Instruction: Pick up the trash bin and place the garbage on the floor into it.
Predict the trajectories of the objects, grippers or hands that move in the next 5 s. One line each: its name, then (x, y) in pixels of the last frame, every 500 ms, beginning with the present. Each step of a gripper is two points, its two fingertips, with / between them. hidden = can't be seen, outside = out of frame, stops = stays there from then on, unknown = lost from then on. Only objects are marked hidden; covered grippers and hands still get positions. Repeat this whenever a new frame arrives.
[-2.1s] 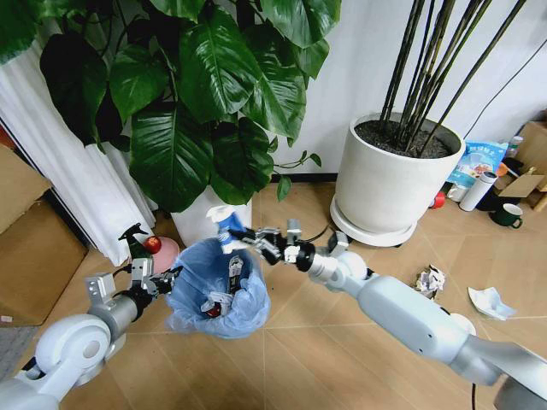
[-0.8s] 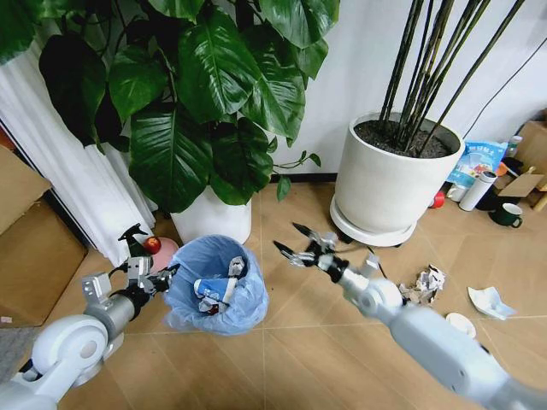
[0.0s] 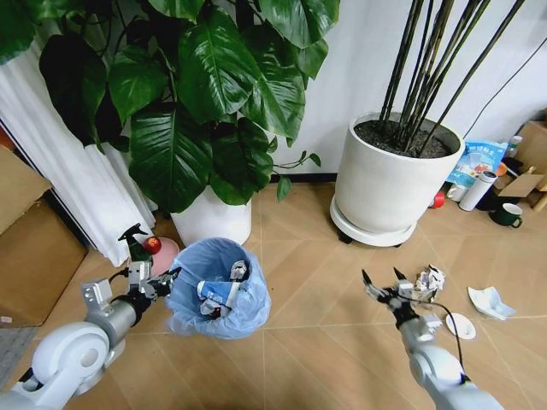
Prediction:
crumpled white and brown paper: (424, 285) (424, 285) (420, 286) (417, 287) (412, 290) (402, 295) (389, 299) (368, 301) (349, 302) stops
white plastic cup lid: (461, 325) (461, 325) (457, 327) (453, 329) (447, 333) (436, 337) (421, 341) (398, 344) (378, 344) stops
pale blue face mask: (491, 303) (491, 303) (487, 305) (483, 306) (478, 310) (468, 314) (456, 318) (434, 319) (415, 319) stops
robot's right gripper: (387, 261)/(360, 264) (403, 287)/(376, 286) (396, 289)/(370, 287) (395, 288)/(369, 287) (395, 286)/(369, 285) (396, 286)/(370, 284) (396, 286)/(370, 284) (395, 285)/(370, 283) (395, 287)/(369, 285) (373, 312)/(347, 307) (365, 313)/(342, 301)

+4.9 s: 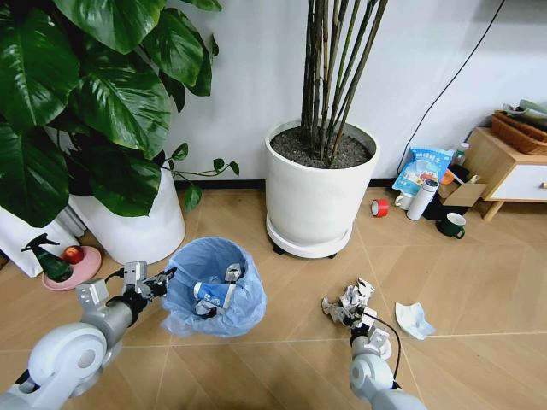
trash bin with blue liner: (214, 286) (213, 287) (213, 287) (213, 290) (219, 296) (225, 297) (227, 293) (227, 290) (226, 284) (224, 279) (222, 279)
blue and white paper cup: (215, 293) (214, 293) (214, 294) (215, 297) (220, 302) (227, 303) (229, 299) (227, 295) (227, 290) (226, 286) (224, 286)
crumpled white and brown paper: (349, 302) (349, 302) (349, 302) (347, 279) (313, 229) (271, 226) (254, 243) (249, 248) (243, 245) (238, 243) (233, 243)
robot's left gripper: (174, 270)/(174, 270) (174, 271)/(174, 271) (173, 271)/(173, 271) (174, 274)/(174, 274) (182, 277)/(182, 277) (188, 276)/(188, 276) (190, 271)/(191, 271) (190, 267)/(190, 267) (191, 261)/(191, 261) (188, 257)/(188, 257) (185, 260)/(185, 260)
robot's right gripper: (364, 312)/(341, 301) (361, 308)/(347, 300) (353, 303)/(351, 302) (355, 283)/(355, 283) (319, 231)/(319, 231) (278, 224)/(278, 224) (257, 237)/(257, 237) (251, 243)/(249, 249) (257, 246)/(250, 270) (263, 260)/(256, 294) (335, 226)/(313, 239)

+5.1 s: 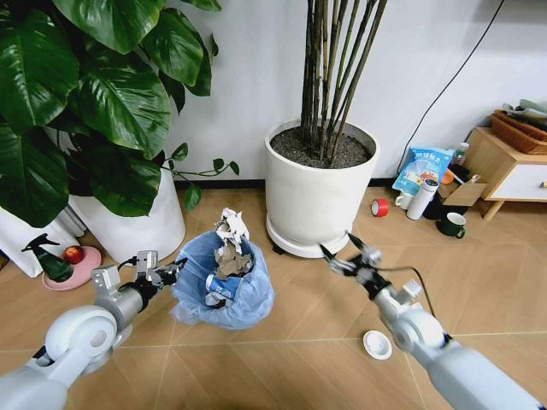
white plastic cup lid: (377, 344) (377, 344) (377, 344) (377, 344) (378, 345) (355, 288) (309, 231) (268, 229) (246, 241) (238, 252) (228, 293)
robot's right gripper: (347, 235)/(324, 246) (407, 330)/(379, 322) (409, 346)/(380, 337) (396, 349)/(378, 344) (387, 348)/(386, 347) (373, 297)/(373, 297) (315, 220)/(315, 220) (271, 215)/(271, 215) (247, 229)/(247, 229) (252, 224)/(246, 239) (269, 226)/(261, 256)

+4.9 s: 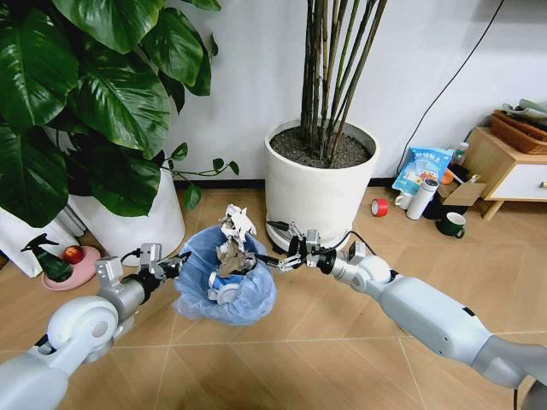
trash bin with blue liner: (226, 275) (224, 274) (222, 273) (221, 272) (220, 271) (220, 271) (221, 273) (221, 274) (222, 269) (222, 263) (221, 264)
blue and white paper cup: (227, 284) (225, 282) (223, 281) (222, 281) (221, 280) (221, 280) (223, 282) (223, 283) (223, 279) (223, 273) (222, 274)
crumpled white and brown paper: (236, 240) (234, 239) (233, 238) (231, 237) (230, 236) (230, 236) (232, 238) (232, 239) (232, 234) (232, 228) (231, 229)
white plastic cup lid: (228, 293) (227, 292) (225, 291) (223, 291) (223, 289) (223, 289) (225, 292) (225, 293) (225, 288) (226, 281) (225, 282)
pale blue face mask: hidden hidden (414, 319) (412, 319) (410, 318) (401, 295) (316, 231) (241, 215) (228, 221) (229, 230) (227, 240)
robot's left gripper: (188, 255)/(188, 255) (186, 255)/(186, 255) (185, 253)/(185, 253) (183, 253)/(183, 253) (182, 252)/(182, 252) (182, 251)/(182, 251) (184, 254)/(184, 254) (185, 255)/(185, 255) (185, 249)/(185, 249) stops
robot's right gripper: (266, 225)/(258, 254) (326, 222)/(306, 234) (423, 298)/(395, 290) (425, 319)/(399, 309) (413, 320)/(401, 315) (406, 308)/(405, 308) (314, 229)/(314, 229) (229, 213)/(229, 213) (234, 221)/(231, 230) (250, 226)/(242, 250) (261, 217)/(251, 244)

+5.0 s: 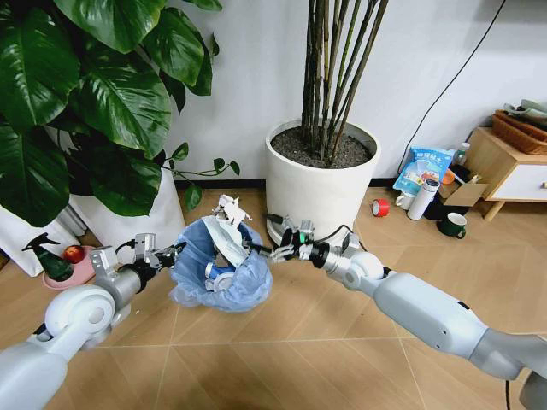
trash bin with blue liner: (221, 264) (216, 268) (205, 279) (197, 284) (191, 287) (190, 286) (191, 284) stops
blue and white paper cup: (222, 274) (216, 279) (205, 290) (197, 294) (191, 297) (190, 297) (191, 296) stops
crumpled white and brown paper: (231, 229) (223, 234) (212, 246) (203, 250) (197, 253) (196, 252) (197, 251) (197, 250) stops
white plastic cup lid: (225, 282) (220, 286) (209, 297) (201, 302) (196, 305) (194, 304) (195, 302) (194, 302) stops
pale blue face mask: (227, 240) (219, 245) (209, 260) (201, 265) (196, 268) (195, 267) (196, 266) (195, 266) stops
robot's left gripper: (184, 245)/(184, 245) (177, 252)/(177, 252) (168, 263)/(168, 263) (159, 270)/(159, 269) (148, 274)/(148, 274) (148, 273)/(149, 273) (149, 272)/(149, 272) stops
robot's right gripper: (261, 217)/(251, 244) (340, 212)/(320, 221) (408, 246)/(381, 249) (416, 259)/(388, 261) (417, 267)/(389, 270) (419, 269)/(390, 272) stops

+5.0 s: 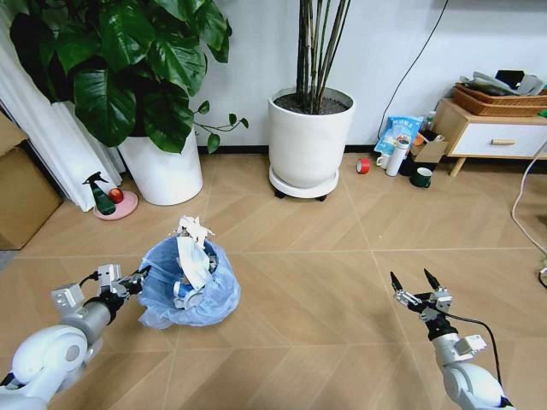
trash bin with blue liner: (190, 281) (186, 279) (187, 279) (187, 279) (187, 278) (187, 278) (188, 278) (188, 278) (184, 286) (173, 291) (170, 292)
blue and white paper cup: (190, 291) (186, 290) (187, 290) (188, 290) (188, 290) (187, 290) (189, 290) (189, 290) (184, 297) (174, 301) (175, 299)
crumpled white and brown paper: (195, 247) (192, 245) (193, 245) (193, 245) (193, 245) (192, 245) (193, 245) (193, 245) (189, 253) (181, 258) (173, 259)
white plastic cup lid: (193, 298) (191, 296) (191, 296) (192, 296) (192, 296) (191, 296) (192, 296) (193, 296) (188, 303) (178, 307) (179, 305)
pale blue face mask: (193, 262) (191, 261) (191, 261) (192, 261) (192, 261) (191, 261) (192, 261) (193, 261) (189, 267) (181, 270) (176, 270)
robot's left gripper: (148, 268)/(148, 268) (145, 267)/(145, 267) (145, 266)/(145, 266) (147, 267)/(147, 267) (146, 266)/(146, 266) (146, 266)/(146, 266) (146, 266)/(147, 266) (147, 267)/(147, 267) (145, 273)/(145, 273) (133, 281)/(134, 280) (121, 281)/(138, 276)

